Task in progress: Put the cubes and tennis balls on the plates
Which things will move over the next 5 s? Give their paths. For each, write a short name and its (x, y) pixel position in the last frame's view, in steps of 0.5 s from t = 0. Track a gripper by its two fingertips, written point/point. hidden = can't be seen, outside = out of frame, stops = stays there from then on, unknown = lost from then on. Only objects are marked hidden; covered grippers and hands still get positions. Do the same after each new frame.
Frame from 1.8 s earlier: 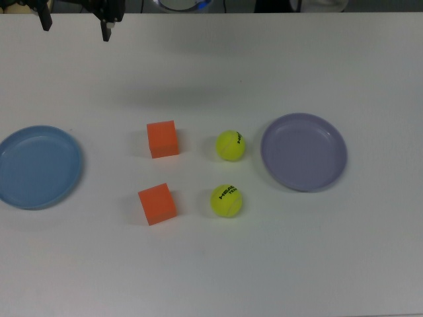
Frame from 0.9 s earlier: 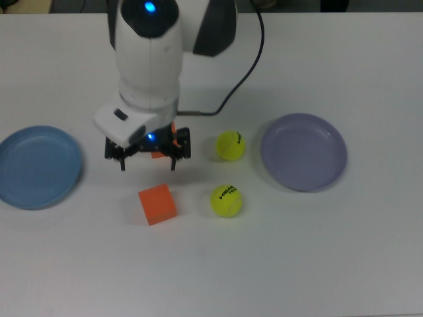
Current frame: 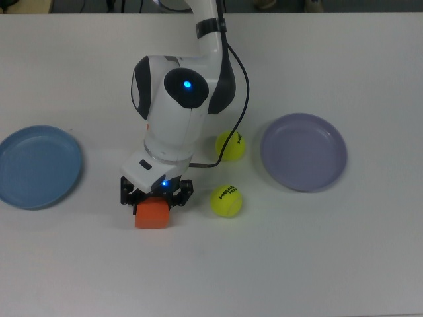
orange cube: (153, 209) (65, 195) (36, 183) stops
orange cube: (163, 139) (163, 139) (163, 139) (163, 139) (163, 139) (162, 142) (121, 144) (46, 143) (50, 144) (47, 152) (46, 156)
gripper: (134, 212)/(162, 213) (46, 191)/(78, 199) (5, 166)/(49, 181) (92, 132)/(138, 139) (144, 125)/(184, 125) (142, 136)/(178, 135) (120, 146)/(147, 148) (31, 136)/(61, 144) (37, 137)/(81, 149) (164, 159)/(207, 159) (199, 198)/(237, 192)

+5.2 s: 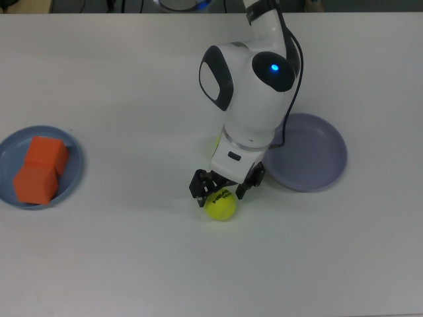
yellow tennis ball: (220, 205) (231, 206) (275, 163) (286, 157) (292, 154) (290, 152) (291, 153) stops
yellow tennis ball: (231, 145) (231, 145) (231, 145) (231, 145) (230, 148) (228, 159) (226, 161) (225, 161) (261, 146) (300, 123) (304, 125)
gripper: (200, 204)/(236, 197) (214, 205)/(240, 200) (266, 158)/(290, 152) (273, 149)/(309, 144) (202, 135)/(238, 129) (199, 140)/(232, 133) (210, 165)/(242, 157) (213, 169)/(236, 163) (241, 166)/(263, 159) (298, 127)/(319, 119) (300, 124)/(331, 116)

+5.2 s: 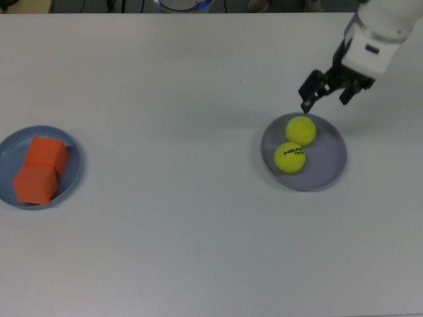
gripper: (303, 110)/(340, 103) (197, 62)/(249, 65) (96, 39)/(150, 50) outside/(80, 12) outside outside outside outside outside outside outside

